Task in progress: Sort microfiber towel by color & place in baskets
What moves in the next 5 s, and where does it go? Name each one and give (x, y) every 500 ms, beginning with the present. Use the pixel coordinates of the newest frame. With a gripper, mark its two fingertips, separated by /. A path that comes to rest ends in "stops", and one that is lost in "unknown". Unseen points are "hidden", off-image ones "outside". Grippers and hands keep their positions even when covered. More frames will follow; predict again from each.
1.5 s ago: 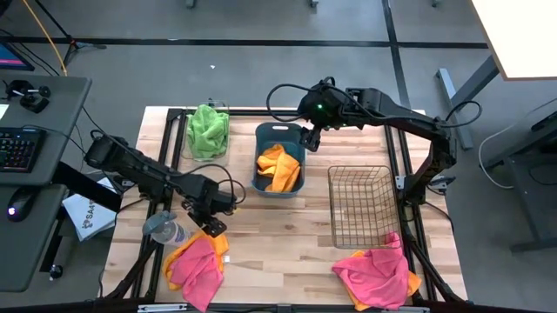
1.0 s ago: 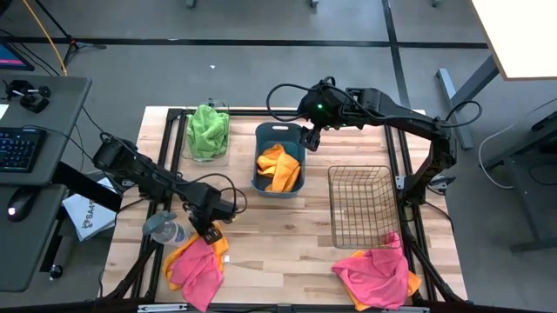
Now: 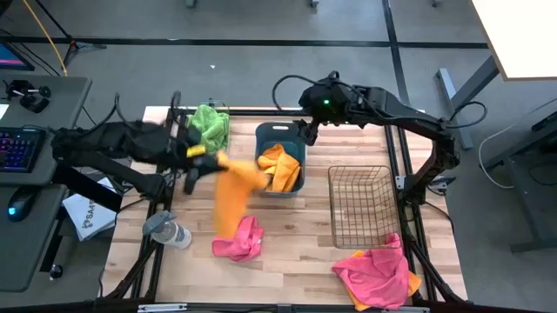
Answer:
orange microfiber towel: (235, 191) (256, 173) (276, 155) (282, 155) (280, 159) (277, 163) stops
robot's left gripper: (229, 167)/(229, 167) (263, 114)/(263, 114) (284, 127)/(284, 127) (301, 135)/(301, 135) (271, 141)/(271, 141) (264, 155)/(264, 155) (272, 151)/(274, 154) (265, 138)/(269, 146) (253, 152)/(255, 161) (244, 213)/(243, 226) (251, 236)/(248, 249)
robot's right gripper: (294, 122)/(303, 105) (313, 93)/(327, 78) (319, 90)/(333, 75) (319, 92)/(334, 77) (321, 93)/(336, 78) (320, 92)/(335, 78) (320, 92)/(335, 78) (313, 101)/(327, 87) (304, 121)/(314, 106) (296, 149)/(301, 133) (301, 182)/(308, 166)

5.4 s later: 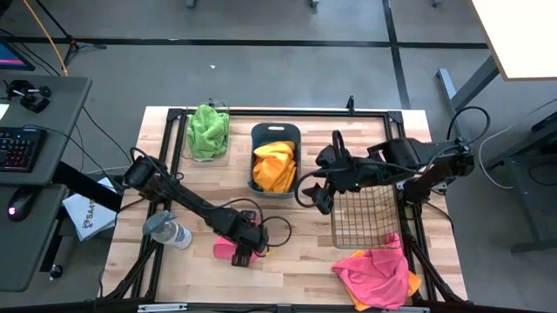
pink microfiber towel: (238, 243) (251, 231) (294, 208) (325, 202) (357, 196) (347, 203) (342, 207) stops
robot's left gripper: (250, 236)/(249, 248) (262, 228)/(262, 229) (299, 203)/(299, 203) (349, 193)/(349, 194) (362, 190)/(363, 193) (354, 192)/(356, 203) (325, 185)/(327, 196) (313, 206)/(314, 217) (320, 205)/(320, 205) (341, 209)/(341, 209) (319, 190)/(319, 190)
robot's right gripper: (303, 191)/(313, 175) (304, 188)/(315, 173) (291, 170)/(300, 153) (298, 147)/(309, 129) (298, 147)/(309, 129) (304, 156)/(314, 136) (343, 175)/(355, 159) (349, 194)/(360, 176) (349, 191)/(360, 173) (348, 188)/(360, 171) (342, 193)/(355, 177)

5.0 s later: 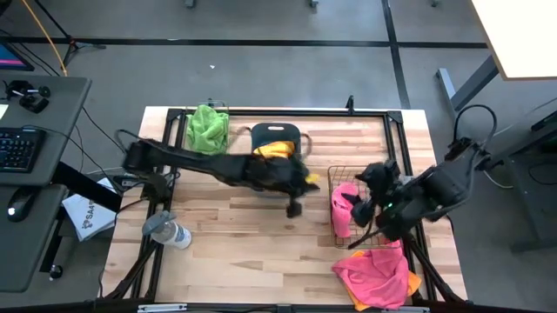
robot's left gripper: (319, 190)/(319, 190) (242, 141)/(242, 141) (227, 151)/(227, 151) (228, 151)/(228, 151) (228, 150)/(228, 150) (230, 155)/(230, 155) (231, 159)/(231, 159) (232, 161)/(232, 161) (233, 165)/(233, 165) stops
robot's right gripper: (342, 193)/(355, 177) (351, 206)/(351, 205) (335, 210)/(335, 210) (341, 212)/(341, 212) (351, 213)/(351, 213) (346, 209)/(346, 209) (345, 287)/(347, 278) (380, 300)/(387, 291) (378, 300)/(388, 296) (376, 293)/(386, 290) (385, 302)/(385, 302)

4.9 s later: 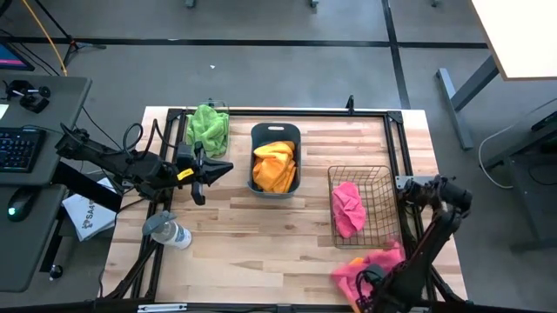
pink microfiber towel: (372, 276) (359, 265) (328, 252) (294, 239) (274, 230) (277, 235) (280, 241) (280, 240) (269, 212) (257, 185) (255, 155)
orange microfiber towel: (375, 283) (370, 280) (341, 272) (304, 255) (280, 240) stops
robot's left gripper: (233, 166)/(233, 166) (232, 162)/(232, 162) (232, 163)/(232, 163) (235, 176)/(235, 176) (230, 189)/(230, 189) (232, 190)/(232, 190) (235, 199)/(235, 199) (234, 203)/(234, 203) (235, 203)/(235, 203) (235, 196)/(235, 196) (236, 191)/(236, 191)
robot's right gripper: (382, 301)/(383, 301) (380, 258)/(380, 258) (339, 256)/(339, 256) (290, 223)/(290, 223) (280, 239)/(283, 230) (285, 231)/(290, 223) (294, 221)/(302, 216) (290, 225)/(298, 221) (289, 227)/(290, 227) (273, 184)/(273, 184) (258, 133)/(258, 133)

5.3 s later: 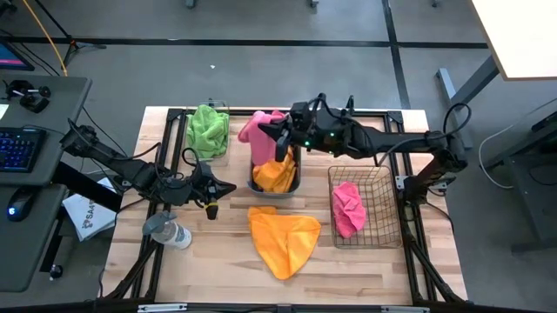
pink microfiber towel: (262, 135) (295, 159) (327, 183) (354, 203) (357, 209) (361, 215) (363, 220) stops
orange microfiber towel: (284, 240) (284, 240) (284, 240) (284, 240) (284, 240) (284, 240) (284, 240) (284, 240) (286, 240) (282, 236) (284, 171)
robot's left gripper: (236, 187)/(236, 187) (235, 183)/(235, 183) (236, 175)/(236, 175) (238, 174)/(238, 174) (239, 166)/(239, 166) (243, 163)/(243, 163) (261, 180)/(262, 182) (279, 227)/(276, 240) (271, 228)/(269, 240) (270, 232)/(270, 233) (263, 151)/(263, 151)
robot's right gripper: (259, 124)/(259, 124) (317, 153)/(317, 153) (367, 171)/(367, 171) (382, 203)/(382, 203) (358, 220)/(358, 220) (359, 224)/(364, 217) (350, 214)/(358, 199) (342, 206)/(352, 193) (339, 200)/(351, 188) (339, 198)/(351, 187) (333, 188)/(346, 177)

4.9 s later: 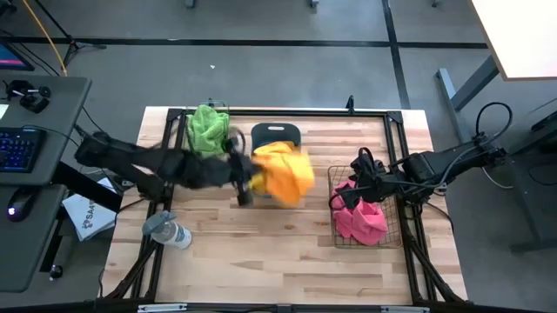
orange microfiber towel: (284, 175) (287, 154) (278, 156) (275, 159) stops
robot's left gripper: (267, 169)/(267, 169) (279, 137)/(279, 137) (267, 145)/(267, 145) (265, 156)/(265, 156) (277, 160)/(277, 160) (277, 157)/(277, 157) (277, 158)/(277, 165) (273, 146)/(275, 157) (252, 150)/(254, 159) (231, 160)/(232, 165) (226, 165)/(227, 169)
robot's right gripper: (336, 190)/(349, 179) (330, 183)/(343, 173) (330, 182)/(343, 169) (329, 171)/(343, 161) (326, 158)/(342, 154) (327, 159)/(342, 152) (325, 163)/(340, 154) (326, 157)/(341, 149) (322, 159)/(336, 151) (315, 160)/(327, 151) (316, 171)/(327, 163)

